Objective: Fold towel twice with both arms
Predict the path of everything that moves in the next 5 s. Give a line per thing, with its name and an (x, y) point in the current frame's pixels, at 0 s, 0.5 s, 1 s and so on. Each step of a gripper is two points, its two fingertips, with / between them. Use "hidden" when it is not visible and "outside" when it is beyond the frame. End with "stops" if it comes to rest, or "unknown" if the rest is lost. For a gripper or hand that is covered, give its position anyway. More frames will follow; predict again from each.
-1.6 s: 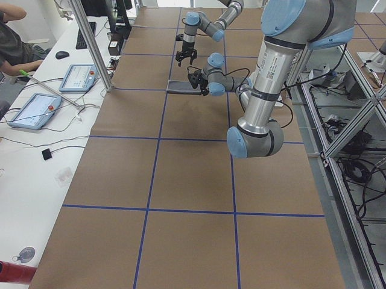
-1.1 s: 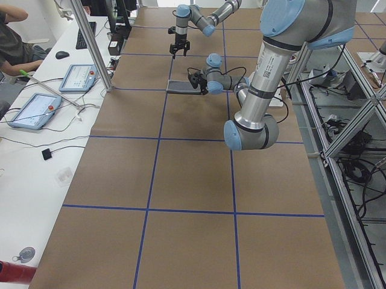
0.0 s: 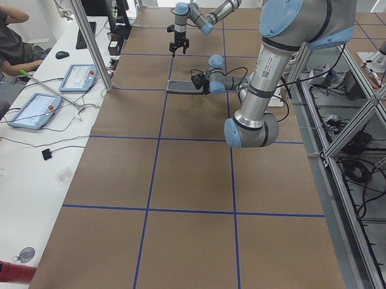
grey towel: (185, 87) (185, 87) (185, 87) (185, 87) (184, 87) (184, 87) (183, 87) (180, 86) (177, 85) (174, 85) (172, 85)
robot's left gripper: (202, 94)/(199, 89) (202, 94)/(199, 89) (202, 94)/(200, 89) (203, 94)/(200, 90) (202, 92)/(201, 91) (202, 90)/(202, 90) (196, 84)/(196, 84) (186, 81)/(186, 81) (176, 78)/(176, 78) (170, 77)/(170, 77) (167, 76)/(167, 76)

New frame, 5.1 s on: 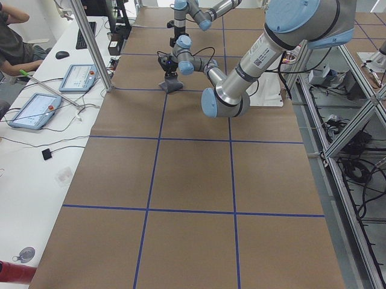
robot's left gripper: (166, 76)/(166, 76) (164, 75)/(164, 75) (162, 76)/(162, 76) (161, 78)/(160, 78) (161, 82)/(155, 73) (160, 82)/(154, 70) (162, 86)/(156, 75) (164, 88)/(158, 77) (165, 84)/(159, 73) (171, 88)/(165, 78) (168, 85)/(162, 74)

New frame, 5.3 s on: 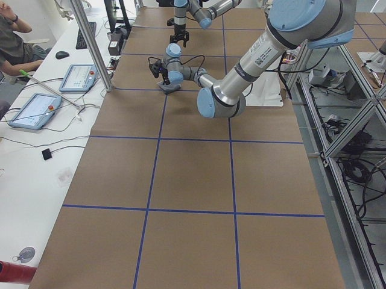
robot's left gripper: (164, 84)/(157, 73) (163, 88)/(157, 77) (163, 90)/(157, 79) (163, 92)/(157, 81) (163, 93)/(157, 82) (162, 87)/(156, 76) (167, 87)/(161, 75) (181, 121)/(181, 108) (181, 156)/(186, 141) (181, 183)/(188, 166) (188, 193)/(192, 173)
robot's right gripper: (175, 51)/(184, 49) (175, 51)/(184, 49) (175, 51)/(184, 48) (175, 50)/(184, 48) (175, 50)/(184, 48) (174, 50)/(184, 47) (171, 43)/(180, 41) (173, 32)/(179, 29) (180, 18)/(181, 14) (186, 11)/(185, 7) (188, 10)/(187, 6)

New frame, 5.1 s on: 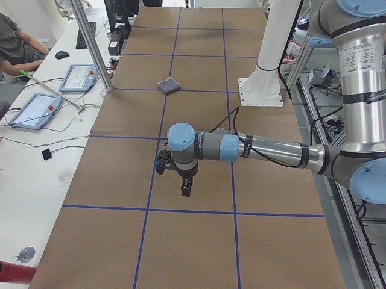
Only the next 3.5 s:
robot's left gripper: (188, 193)/(192, 173) (190, 192)/(193, 172) (189, 191)/(192, 170) (185, 188)/(189, 168) stops

